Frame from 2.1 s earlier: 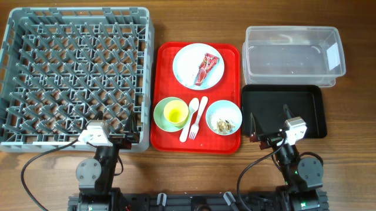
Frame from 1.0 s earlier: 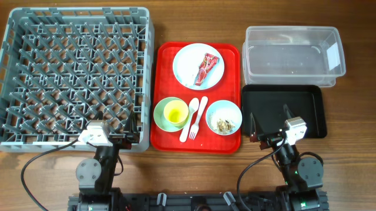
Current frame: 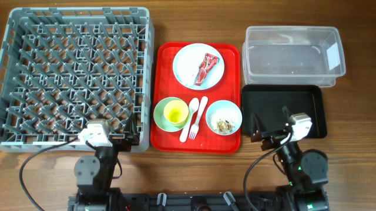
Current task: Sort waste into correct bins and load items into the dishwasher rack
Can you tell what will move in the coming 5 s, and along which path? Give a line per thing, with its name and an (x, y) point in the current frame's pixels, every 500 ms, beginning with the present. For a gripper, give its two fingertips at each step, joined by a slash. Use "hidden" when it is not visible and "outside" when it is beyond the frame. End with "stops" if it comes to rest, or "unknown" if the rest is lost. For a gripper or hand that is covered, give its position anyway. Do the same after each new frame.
crumpled white napkin: (190, 76) (190, 76) (190, 76) (190, 76) (190, 76) (206, 66) (226, 53) (243, 51) (257, 64) hidden (257, 64)
robot's right gripper: (254, 113)/(283, 107) (253, 100)/(284, 97) (246, 85)/(277, 82) (207, 45)/(238, 37) (184, 59)/(208, 54) (187, 71)/(198, 70) (203, 60)/(203, 60) (265, 34)/(269, 36) (233, 30)/(257, 37) (194, 58)/(217, 60) (198, 73)/(213, 75)

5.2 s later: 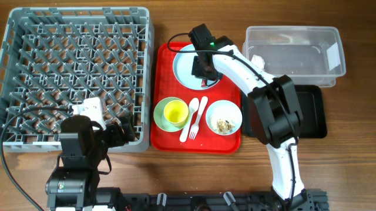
red wrapper: (206, 70) (233, 52) (264, 56) (269, 59) (269, 59) (269, 59) (269, 59) (269, 59) hidden hidden hidden
yellow cup: (176, 112) (176, 112) (176, 112) (176, 112) (176, 112) (176, 112) (176, 112) (178, 110) (180, 99) (183, 87) (182, 87)
robot's left gripper: (100, 118)/(131, 114) (100, 118)/(131, 114) (100, 118)/(131, 114) (100, 118)/(131, 114) (100, 118)/(131, 114) (100, 118)/(131, 114) (100, 118)/(131, 114) (102, 117)/(132, 114) (135, 96)/(157, 98) (167, 91)/(171, 109) (167, 88)/(170, 110)
robot's right gripper: (203, 75)/(207, 75) (229, 49)/(229, 49) (275, 41)/(286, 52) (251, 52)/(275, 61) (206, 92)/(229, 87) (186, 110)/(196, 109) (187, 110)/(191, 110) (188, 112)/(188, 112) (214, 79)/(214, 79) (198, 84)/(198, 84) (194, 88)/(194, 88)

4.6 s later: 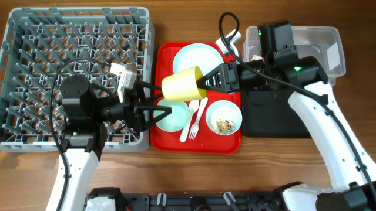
yellow cup: (183, 85) (181, 87) (180, 89) (178, 91) (179, 90) (174, 86) (160, 82) (120, 87) (94, 103) (93, 109) (95, 112)
robot's left gripper: (167, 91)/(171, 111) (167, 88)/(170, 109) (178, 89)/(180, 111) (179, 88)/(181, 106) (179, 87)/(181, 103) (178, 88)/(181, 102) (156, 86)/(161, 90) (116, 96)/(127, 91) (81, 116)/(95, 107) (87, 117)/(101, 108) (76, 108)/(102, 91)
robot's right gripper: (197, 85)/(197, 85) (192, 90)/(193, 90) (192, 90)/(192, 90) (192, 90)/(192, 90) (192, 91)/(192, 91) (190, 90)/(195, 92) (202, 80)/(215, 82) (232, 83)/(249, 88) (247, 87)/(266, 91) stops

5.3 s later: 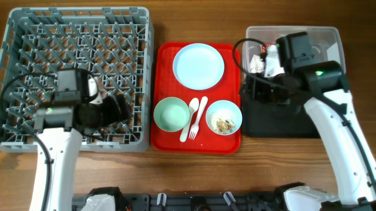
light blue bowl: (224, 117) (224, 117) (224, 117) (224, 117) (224, 118) (231, 115) (247, 106) (259, 98) (260, 105) (269, 97) (267, 88)
rice and food scraps: (223, 123) (223, 123) (223, 123) (223, 123) (223, 124) (231, 121) (248, 112) (263, 104) (267, 113) (274, 108) (268, 107)
robot's left gripper: (102, 122)/(130, 109) (120, 119)/(150, 113) (108, 118)/(138, 108) stops
robot's right gripper: (240, 93)/(259, 95) (203, 116)/(215, 114) (200, 118)/(209, 118) (204, 120)/(211, 120) (207, 120)/(208, 120) (209, 120)/(210, 120) (233, 100)/(233, 100) (254, 90)/(254, 90) (263, 95)/(263, 95) (271, 89)/(271, 89) (272, 81)/(272, 81)

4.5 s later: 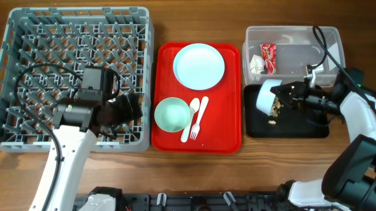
light blue bowl: (269, 97) (267, 88) (267, 83) (268, 81) (257, 79) (238, 75) (219, 72) (211, 70) (205, 68) (201, 67) (201, 67)
rice and food scraps: (274, 108) (268, 107) stops
green bowl: (172, 114) (172, 114) (172, 114) (172, 114) (172, 114) (172, 114) (172, 114) (172, 114) (172, 114) (173, 115) (183, 107)
robot's right gripper: (271, 89)/(271, 89) (272, 81)/(272, 81) (273, 79)/(273, 79) (274, 77)/(274, 78) (277, 71)/(277, 71) (265, 76)/(265, 76) (211, 78)/(212, 78) (195, 67)/(196, 67) (193, 83)/(205, 76) (187, 111)/(197, 109) (193, 121)/(193, 121)

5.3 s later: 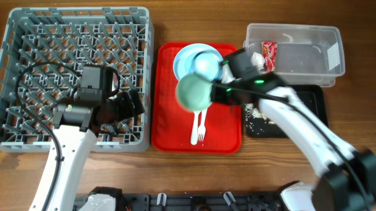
green bowl: (194, 93) (206, 82) (197, 100) (189, 115) (190, 115) (189, 115) (192, 114) (139, 86) (87, 59) (68, 48) (70, 49)
robot's left gripper: (111, 114)/(140, 104) (159, 92)/(181, 90) (155, 99)/(179, 95) (157, 108)/(185, 108) (155, 108)/(182, 108) (169, 118)/(182, 119) (175, 114)/(175, 114) (155, 98)/(155, 98) (71, 59)/(71, 59) (45, 62)/(45, 62) (59, 58)/(59, 58)
robot's right gripper: (211, 96)/(212, 96) (223, 82)/(223, 82) (214, 107)/(214, 107) (208, 117)/(211, 118) (221, 97)/(231, 99) (250, 94)/(261, 97) stops

